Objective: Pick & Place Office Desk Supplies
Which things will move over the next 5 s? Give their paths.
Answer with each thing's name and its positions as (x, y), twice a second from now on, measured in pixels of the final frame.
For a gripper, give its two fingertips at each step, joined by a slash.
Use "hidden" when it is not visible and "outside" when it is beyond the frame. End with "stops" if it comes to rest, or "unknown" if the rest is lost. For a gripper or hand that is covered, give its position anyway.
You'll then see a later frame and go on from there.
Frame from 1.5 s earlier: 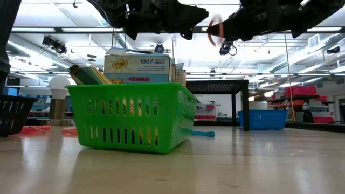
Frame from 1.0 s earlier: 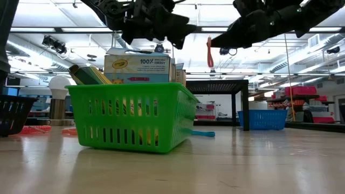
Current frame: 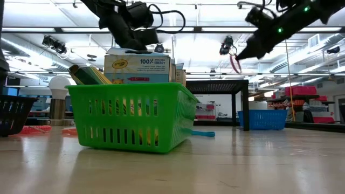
red rubber band: (235, 64) (244, 76) (253, 88) (260, 100) (261, 108) hidden hidden hidden hidden hidden hidden
robot's left gripper: (154, 79)/(152, 79) (140, 64)/(139, 64) (138, 65)/(138, 66) (137, 66)/(137, 66) (137, 66)/(137, 66) (137, 66)/(137, 66) (137, 66)/(137, 66) (137, 66)/(137, 66) (138, 66)/(137, 65) (144, 59)/(142, 56) (146, 63)/(144, 60)
robot's right gripper: (235, 58)/(235, 58) (248, 71)/(248, 71) (255, 85)/(255, 85) (262, 96)/(262, 96) (262, 111)/(262, 111) (256, 110)/(259, 108) (256, 112)/(261, 109) (260, 113)/(265, 113) (246, 86)/(250, 87) (242, 62)/(239, 67) (237, 81)/(232, 86)

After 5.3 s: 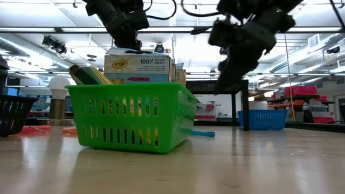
blue rubber band: (201, 133) (201, 133) (201, 133) (203, 133) (206, 133) (207, 117) (206, 78) (212, 69) (219, 67) (231, 70) (249, 81)
robot's left gripper: (146, 64)/(144, 61) (146, 64)/(144, 61) (146, 64)/(144, 61) (146, 64)/(144, 61) (146, 64)/(144, 61) (146, 64)/(144, 61) (145, 64)/(143, 61) (158, 51)/(155, 46) (173, 27)/(169, 21) (177, 28)/(174, 23) (177, 28)/(174, 24)
robot's right gripper: (218, 89)/(215, 94) (206, 111)/(204, 113) (203, 130)/(202, 129) (204, 136)/(203, 134) (209, 138)/(209, 138) (212, 119)/(212, 119) (203, 80)/(203, 80) (199, 39)/(199, 39) (215, 50)/(215, 50) (229, 66)/(229, 66) (252, 75)/(252, 75)

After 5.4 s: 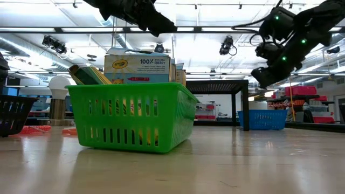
blue rubber band: (264, 89) (263, 99) hidden hidden hidden hidden hidden hidden hidden hidden hidden
robot's left gripper: (177, 28)/(174, 24) (177, 28)/(174, 24) (176, 30)/(172, 26) (176, 30)/(173, 26) (172, 42)/(170, 39) (155, 63)/(155, 61) (120, 75)/(115, 70) (101, 113)/(90, 111) (96, 132)/(84, 133) (89, 140)/(80, 142) (86, 136)/(85, 136)
robot's right gripper: (260, 87)/(260, 87) (266, 100)/(266, 100) (256, 102)/(258, 101) (253, 99)/(259, 97) (233, 71)/(235, 72) (234, 57)/(231, 58) (240, 51)/(234, 53) (248, 50)/(240, 53) stops

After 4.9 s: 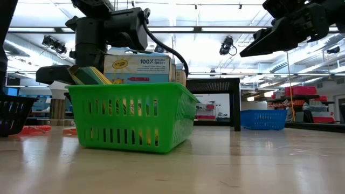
red rubber band: (74, 131) hidden hidden (187, 35) (198, 36) (207, 34) (212, 39) (212, 39) (214, 42) (222, 51) (238, 65)
robot's left gripper: (85, 140)/(84, 140) (107, 104)/(107, 104) (153, 59)/(153, 59) (185, 30)/(185, 30) (198, 31)/(198, 31) (205, 26)/(205, 26) (211, 29)/(211, 29) (212, 30)/(212, 30) (202, 33)/(203, 32) (185, 27)/(185, 25) (176, 38)/(174, 36)
robot's right gripper: (248, 52)/(240, 55) (247, 53)/(240, 55) (237, 35)/(232, 40) (216, 30)/(215, 36) (212, 29)/(211, 36) (211, 28)/(210, 35) (211, 26)/(210, 33) (211, 34)/(211, 35) (211, 35)/(211, 36) (212, 41)/(212, 41) (229, 51)/(229, 51)

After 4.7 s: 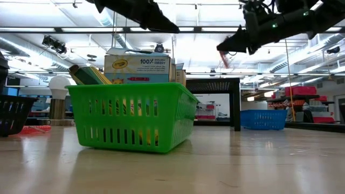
red rubber band: (225, 58) (246, 69) (257, 84) hidden hidden hidden hidden hidden hidden hidden hidden
robot's left gripper: (179, 31)/(178, 29) (174, 41)/(173, 40) (171, 45)/(171, 45) (171, 46)/(170, 46) (170, 47)/(170, 47) (169, 48)/(169, 48) (159, 63)/(158, 62) (154, 94)/(151, 92) (164, 113)/(164, 110) (164, 129)/(164, 126) (167, 130)/(167, 128)
robot's right gripper: (216, 48)/(216, 48) (239, 58)/(239, 58) (252, 77)/(252, 77) (252, 101)/(252, 101) (251, 108)/(252, 108) (248, 109)/(254, 108) (235, 82)/(240, 84) (233, 50)/(233, 53) (237, 46)/(235, 48) stops

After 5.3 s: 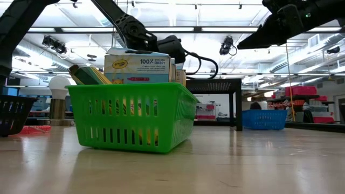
robot's left gripper: (168, 130)/(170, 128) (168, 130)/(168, 130) (169, 106)/(169, 106) (165, 120)/(166, 119) (167, 124)/(170, 122) (165, 133)/(167, 133) (166, 134)/(166, 134) (167, 119)/(167, 119) (170, 96)/(170, 96) (191, 56)/(191, 56) (206, 35)/(206, 35)
robot's right gripper: (239, 45)/(237, 47) (239, 44)/(237, 46) (238, 44)/(236, 46) (239, 43)/(236, 45) (239, 45)/(237, 47) (240, 46)/(238, 48) (240, 46)/(238, 48) (240, 46)/(238, 48) (240, 45)/(237, 48) (237, 34)/(235, 39) (224, 35)/(223, 42)

